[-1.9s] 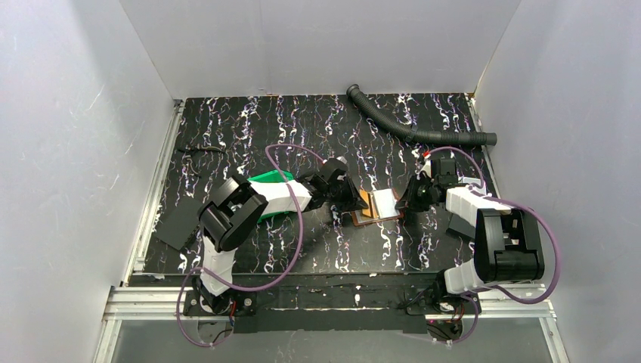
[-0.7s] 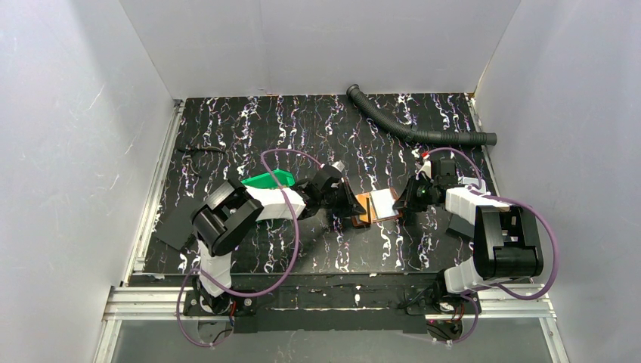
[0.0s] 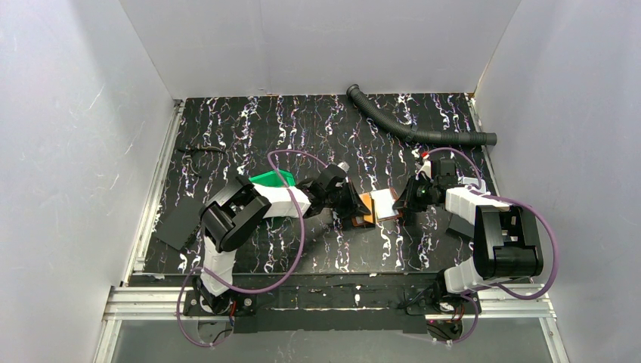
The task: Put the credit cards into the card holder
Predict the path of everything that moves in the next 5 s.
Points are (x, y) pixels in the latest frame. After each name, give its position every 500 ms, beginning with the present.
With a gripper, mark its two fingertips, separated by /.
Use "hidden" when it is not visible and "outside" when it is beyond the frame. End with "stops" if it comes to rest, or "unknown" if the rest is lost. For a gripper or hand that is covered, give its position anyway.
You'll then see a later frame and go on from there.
robot's left gripper: (370, 213)/(370, 212) (368, 213)/(369, 213) (370, 212)/(371, 211) (369, 208)/(370, 208) (369, 207)/(370, 206) (369, 205)/(370, 204) (369, 204)/(370, 203) (370, 203)/(371, 202) (369, 203)/(369, 203) (365, 200)/(366, 200) (364, 199)/(365, 199)

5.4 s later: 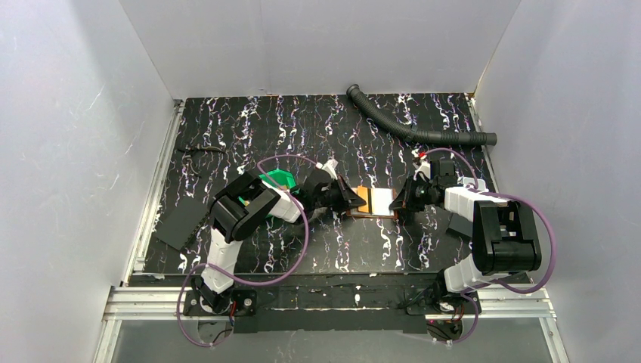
robot's left gripper: (365, 202)/(366, 202) (367, 204)/(367, 203) (364, 206)/(364, 205) (368, 201)/(368, 201) (370, 201)/(371, 201) (366, 203)/(375, 198) (365, 204)/(375, 201) (368, 206)/(381, 204) (366, 206)/(381, 205) (362, 201)/(379, 199) (363, 194)/(377, 193)

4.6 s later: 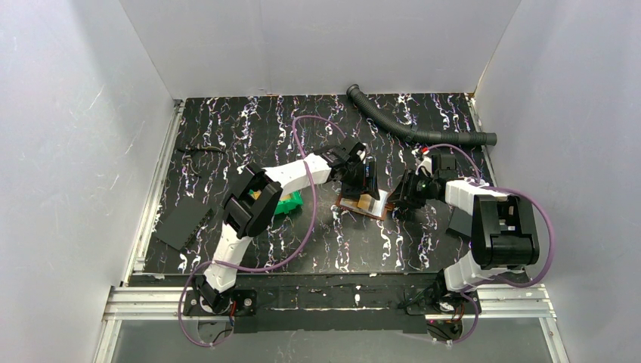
robot's left gripper: (362, 200)/(379, 199) (364, 192)/(378, 191) (361, 194)/(377, 194) (370, 198)/(386, 197) (362, 201)/(373, 201) (363, 204)/(368, 204) stops

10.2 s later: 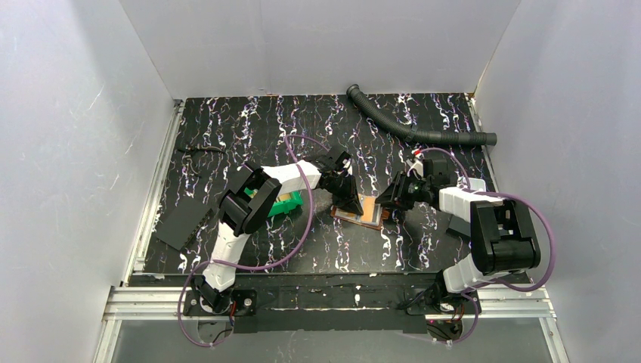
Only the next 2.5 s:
orange credit card: (367, 209) (366, 209) (365, 208) (352, 207) stops
robot's left gripper: (361, 214)/(363, 214) (362, 214)/(363, 213) (357, 214)/(364, 213) (347, 205)/(357, 203) (326, 188)/(337, 186) (310, 195)/(323, 193)
robot's right gripper: (375, 201)/(380, 203) (371, 205)/(373, 207) (374, 206)/(374, 206) (368, 201)/(372, 203) (348, 194)/(356, 196) (360, 198)/(368, 200)

